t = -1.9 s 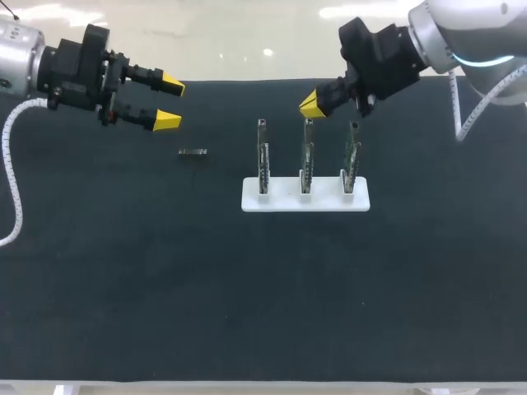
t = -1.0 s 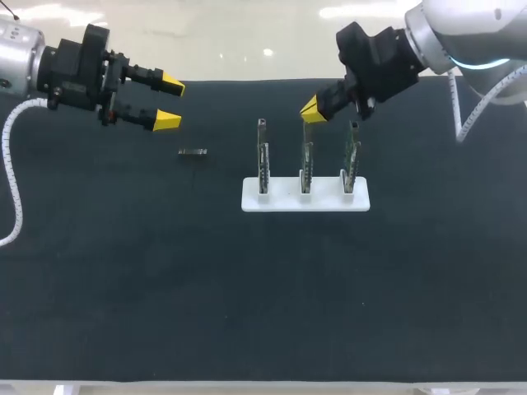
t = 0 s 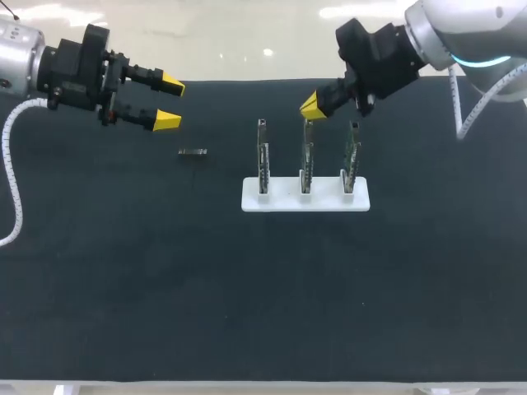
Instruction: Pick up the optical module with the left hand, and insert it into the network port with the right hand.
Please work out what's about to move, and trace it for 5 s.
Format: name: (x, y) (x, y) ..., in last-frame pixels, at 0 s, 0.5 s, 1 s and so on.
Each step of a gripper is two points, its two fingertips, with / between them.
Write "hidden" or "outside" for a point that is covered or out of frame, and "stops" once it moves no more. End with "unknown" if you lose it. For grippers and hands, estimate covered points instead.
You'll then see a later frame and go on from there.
robot's left gripper: (183, 87)/(178, 125) (183, 87)/(178, 125) (183, 87)/(178, 125) (183, 87)/(178, 125) (183, 87)/(178, 125) (171, 91)/(166, 131) (176, 90)/(168, 130) (171, 96)/(164, 129) (172, 109)/(165, 137) (174, 122)/(168, 147) (180, 119)/(177, 145)
robot's right gripper: (305, 113)/(305, 113) (333, 89)/(333, 89) (378, 81)/(378, 80) (388, 85)/(385, 70) (391, 95)/(382, 61) stops

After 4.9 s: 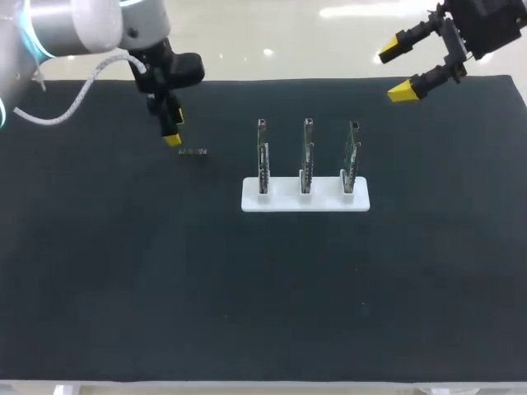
small metal optical module: (193, 152) (193, 152) (193, 152) (193, 152) (193, 152) (193, 152) (193, 152) (190, 135) (186, 113) (180, 93) (164, 82)
robot's left gripper: (178, 120)/(175, 146) (183, 124)/(180, 151) (180, 127)/(177, 155) (182, 130)/(178, 159) (182, 131)/(179, 162) (183, 133)/(180, 163) (182, 141)/(181, 158) (183, 144)/(182, 157) (183, 122)/(181, 134) (172, 92)/(168, 104) (158, 83)/(152, 97)

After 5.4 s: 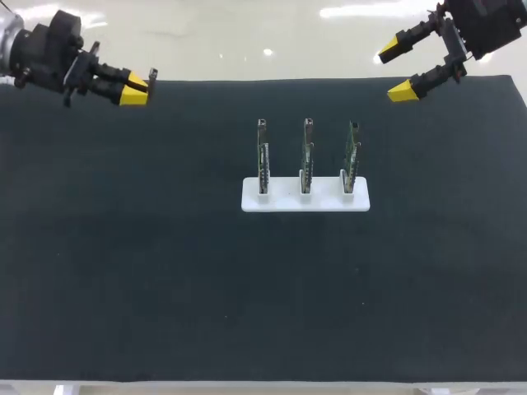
small metal optical module: (151, 84) (153, 79) (196, 77) (237, 75) (277, 74) (290, 80) stops
robot's left gripper: (150, 88)/(145, 102) (153, 82)/(148, 97) (194, 84)/(191, 99) (243, 80)/(243, 96) (278, 78)/(278, 94) (287, 85)/(287, 100) stops
robot's right gripper: (391, 96)/(382, 61) (391, 96)/(382, 60) (391, 96)/(382, 61) (391, 96)/(382, 61) (391, 96)/(382, 61) (391, 96)/(382, 60) (391, 96)/(382, 61) (381, 88)/(373, 54) (330, 75)/(329, 42) (299, 74)/(301, 41) (287, 82)/(291, 49)

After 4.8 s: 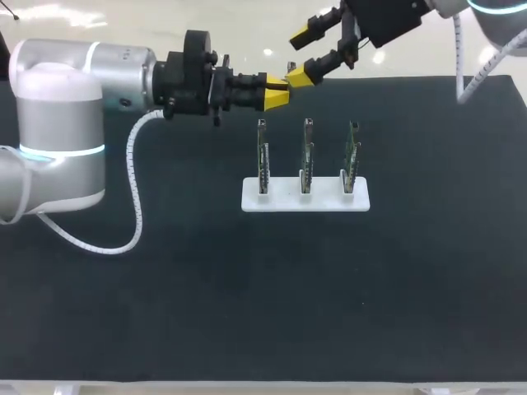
small metal optical module: (291, 79) (291, 79) (291, 79) (291, 79) (291, 79) (290, 79) (287, 78) (284, 77) (283, 77) (305, 81) (342, 90)
robot's left gripper: (289, 85)/(288, 100) (289, 85)/(288, 100) (289, 85)/(288, 100) (289, 85)/(288, 100) (289, 77)/(287, 107) (275, 77)/(273, 114) (224, 71)/(217, 108) (210, 70)/(201, 104) stops
robot's right gripper: (290, 81)/(294, 47) (284, 81)/(288, 51) (282, 75)/(284, 62) (283, 74)/(283, 68) (282, 73)/(283, 67) (283, 72)/(284, 66) (280, 71)/(281, 65) (275, 69)/(276, 63) (275, 69)/(275, 63) (287, 75)/(288, 69) (333, 84)/(333, 79)

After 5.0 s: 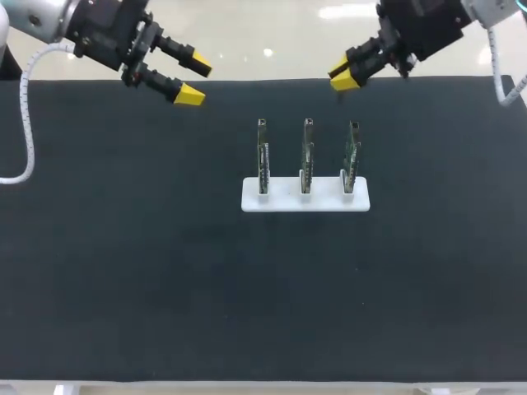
small metal optical module: (342, 90) (349, 98) (354, 104) (355, 106) (356, 108) (357, 110) (358, 111) stops
robot's right gripper: (333, 84)/(333, 79) (346, 95)/(345, 89) (347, 99)/(345, 94) (348, 101)/(347, 96) (349, 103)/(348, 98) (349, 106)/(348, 100) stops

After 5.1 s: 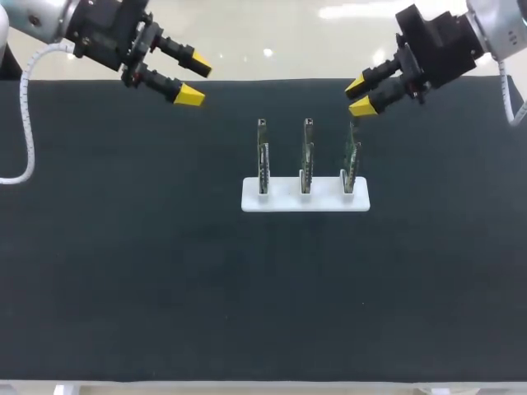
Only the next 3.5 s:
small metal optical module: (357, 115) (357, 115) (357, 115) (356, 118) (354, 128) (353, 134) stops
robot's right gripper: (352, 110)/(350, 97) (356, 105)/(354, 97) (358, 98)/(358, 97) (356, 100)/(356, 100) (355, 112)/(355, 112) (355, 117)/(355, 117) stops

